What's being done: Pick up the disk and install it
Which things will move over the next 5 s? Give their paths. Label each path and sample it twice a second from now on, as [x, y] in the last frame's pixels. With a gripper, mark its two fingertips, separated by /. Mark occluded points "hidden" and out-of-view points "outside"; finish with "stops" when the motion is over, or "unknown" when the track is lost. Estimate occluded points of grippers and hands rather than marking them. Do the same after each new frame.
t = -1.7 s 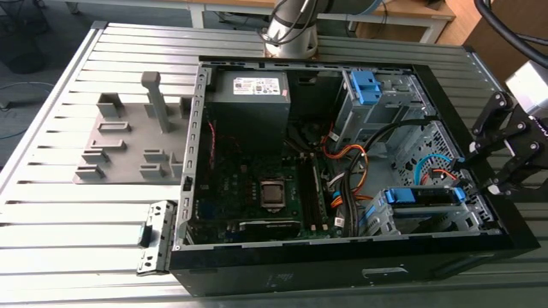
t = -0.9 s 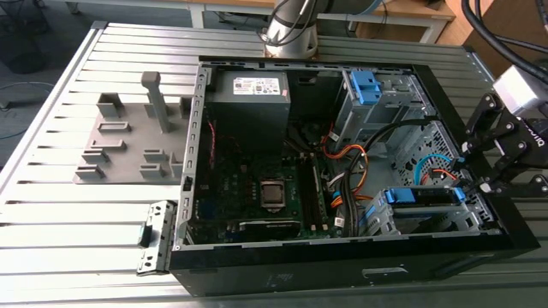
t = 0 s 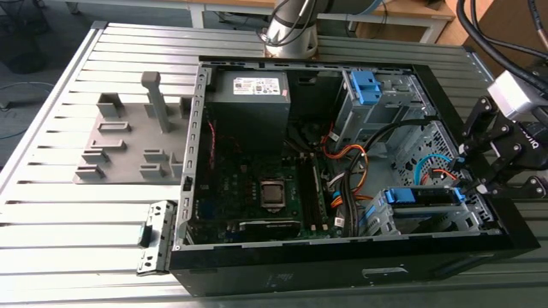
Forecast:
gripper: [453, 167]/[464, 190] [453, 168]/[463, 189] [455, 174]/[460, 183] [457, 177]/[459, 181] [457, 177]/[459, 181] [457, 176]/[459, 181] [460, 173]/[461, 177] [454, 173]/[456, 178] [451, 175]/[453, 180] [450, 178]/[452, 183] [450, 181]/[452, 185]

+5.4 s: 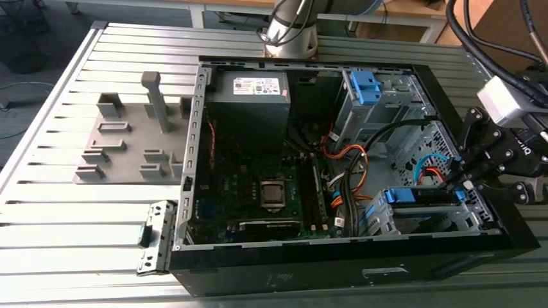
gripper: [449, 182]/[451, 186] [448, 182]/[450, 187] [447, 183]/[449, 188] [446, 184]/[448, 188] [444, 185]/[445, 189] [441, 186]/[442, 190] [440, 187]/[441, 191] [439, 187]/[441, 191] [438, 184]/[442, 193] [441, 183]/[444, 191] [444, 179]/[448, 188]

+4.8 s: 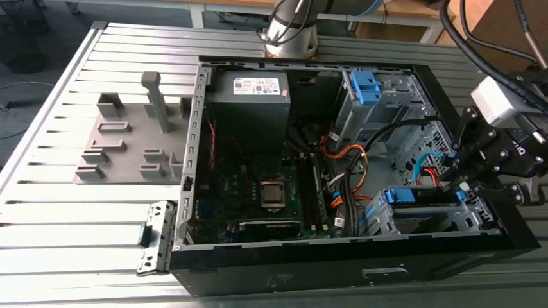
gripper: [444, 180]/[448, 189] [446, 178]/[449, 186] [451, 180]/[451, 181] [456, 177]/[456, 177] [464, 170]/[465, 170] [464, 170]/[465, 170] [465, 170]/[465, 170] [463, 168]/[466, 173] [461, 161]/[469, 179] [465, 157]/[473, 175] [462, 155]/[470, 172]

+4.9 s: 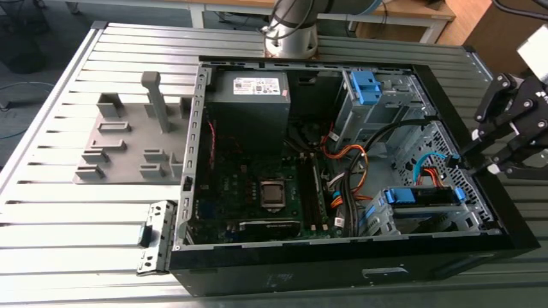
gripper: [464, 155]/[472, 173] [454, 153]/[462, 170] [454, 151]/[462, 169] [458, 146]/[466, 164] [456, 146]/[464, 164] [451, 146]/[459, 163] [448, 148]/[455, 165] [447, 149]/[455, 166] [447, 149]/[455, 165] [449, 154]/[452, 160] [451, 157]/[451, 157]

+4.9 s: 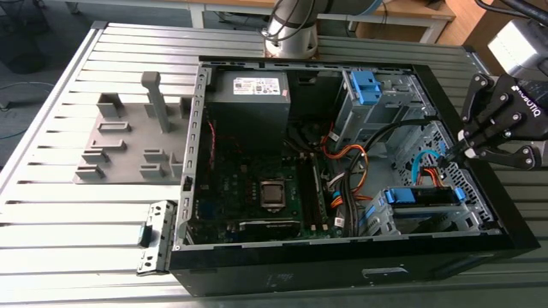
gripper: [451, 157]/[451, 157] [451, 157]/[451, 157] [450, 156]/[451, 158] [449, 154]/[452, 160] [448, 150]/[454, 164] [448, 153]/[455, 167] [446, 154]/[453, 168] stops

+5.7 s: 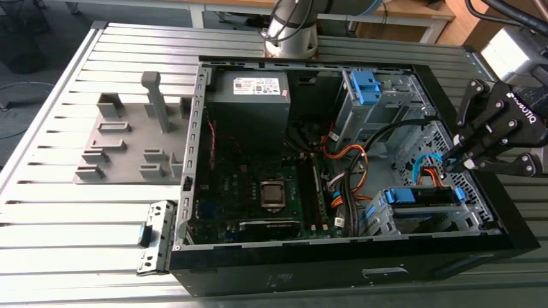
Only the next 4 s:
gripper: [447, 161]/[450, 168] [447, 168]/[450, 176] [445, 171]/[449, 178] [445, 170]/[449, 179] [444, 168]/[450, 181] [444, 168]/[449, 181] [444, 169]/[449, 180] stops

